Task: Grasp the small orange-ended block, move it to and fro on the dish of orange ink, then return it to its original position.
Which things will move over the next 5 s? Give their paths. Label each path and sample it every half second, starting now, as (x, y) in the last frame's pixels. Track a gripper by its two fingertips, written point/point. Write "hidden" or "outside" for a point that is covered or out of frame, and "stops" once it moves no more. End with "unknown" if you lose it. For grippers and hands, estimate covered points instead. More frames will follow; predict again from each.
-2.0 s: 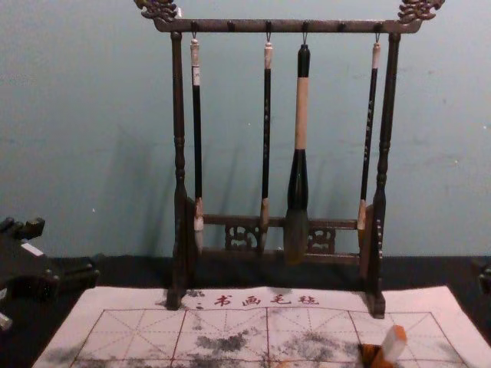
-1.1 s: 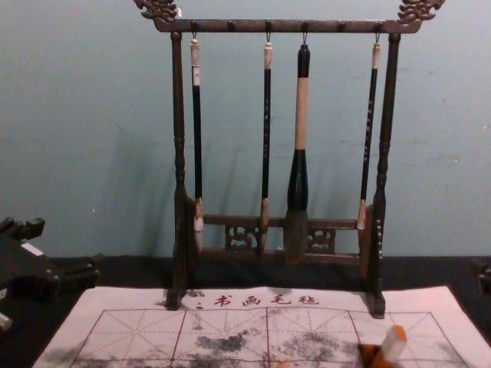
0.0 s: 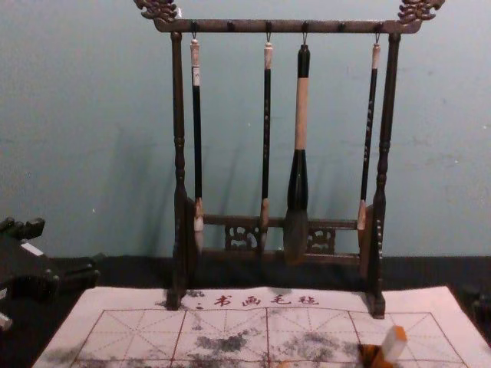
robot's right gripper: (469, 289)/outside outside/(474, 332) (368, 331)/(428, 315) (352, 325)/(412, 319) (350, 336)/(411, 329) (360, 340)/(423, 331) (362, 341)/(426, 331) (368, 340)/(418, 332) (384, 337)/(405, 334) (393, 337)/(401, 335) (392, 332)/(400, 331)

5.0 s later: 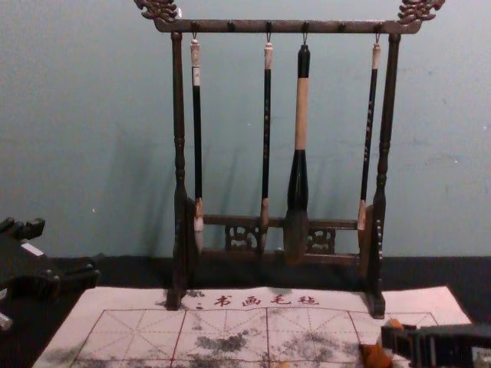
orange and white block: (385, 348) (364, 336) (343, 325) (319, 325) (298, 347) (279, 346) (276, 349) (274, 352) (274, 355) (280, 361) (287, 366)
robot's right gripper: (392, 332)/(400, 331) (402, 300)/(410, 298) (384, 258)/(390, 254) (330, 299)/(334, 294) (303, 328)/(306, 322) (281, 326)/(283, 319) (270, 330)/(273, 324) (268, 336)/(271, 329) (277, 334)/(280, 327) (295, 344)/(297, 337) (287, 358)/(288, 350)

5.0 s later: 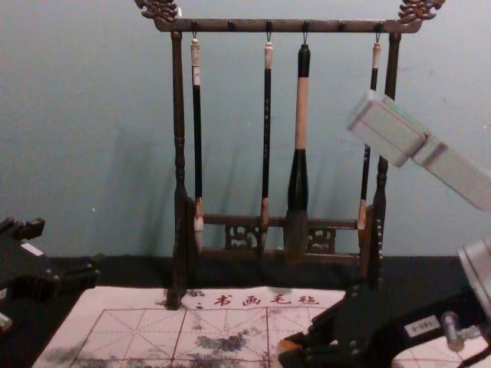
orange and white block: (287, 366) (267, 366) (260, 362) (271, 364) (282, 366) (278, 366) (261, 366) (262, 363) (273, 365) (283, 366) (276, 366)
robot's right gripper: (287, 358)/(288, 350) (266, 362)/(268, 354) (261, 346)/(264, 339) (280, 339)/(282, 331) (293, 349)/(295, 341) (280, 366)/(281, 360) (260, 359)/(262, 351) (267, 344)/(270, 337) (291, 339)/(293, 332) (295, 357)/(297, 349) (273, 366)/(275, 357)

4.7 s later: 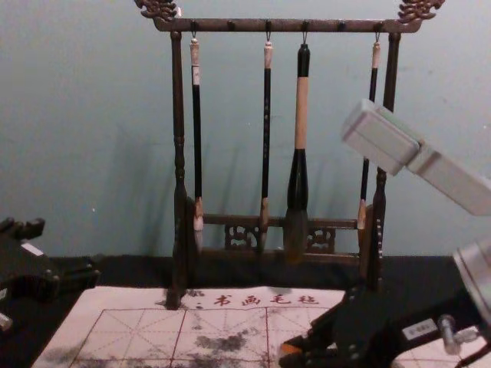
orange and white block: (288, 366) (268, 366) (260, 363) (270, 356) (288, 334) (318, 287) (385, 298) (390, 317) (387, 328) (385, 339) (381, 348)
robot's right gripper: (287, 363)/(289, 355) (263, 364)/(264, 355) (258, 350)/(260, 343) (272, 340)/(274, 332) (282, 323)/(285, 316) (326, 265)/(330, 260) (394, 273)/(399, 269) (401, 296)/(406, 292) (393, 304)/(398, 300) (391, 321)/(396, 316) (383, 336)/(388, 332)

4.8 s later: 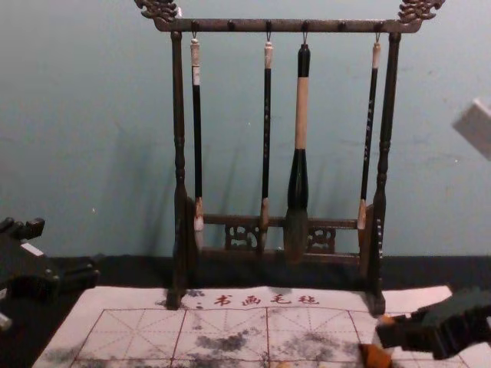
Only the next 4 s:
robot's right gripper: (385, 331)/(390, 326) (381, 338)/(386, 334) (378, 340)/(388, 331) (366, 349)/(394, 324) (360, 294)/(403, 266) (429, 257)/(485, 233) (432, 278)/(489, 253) stops

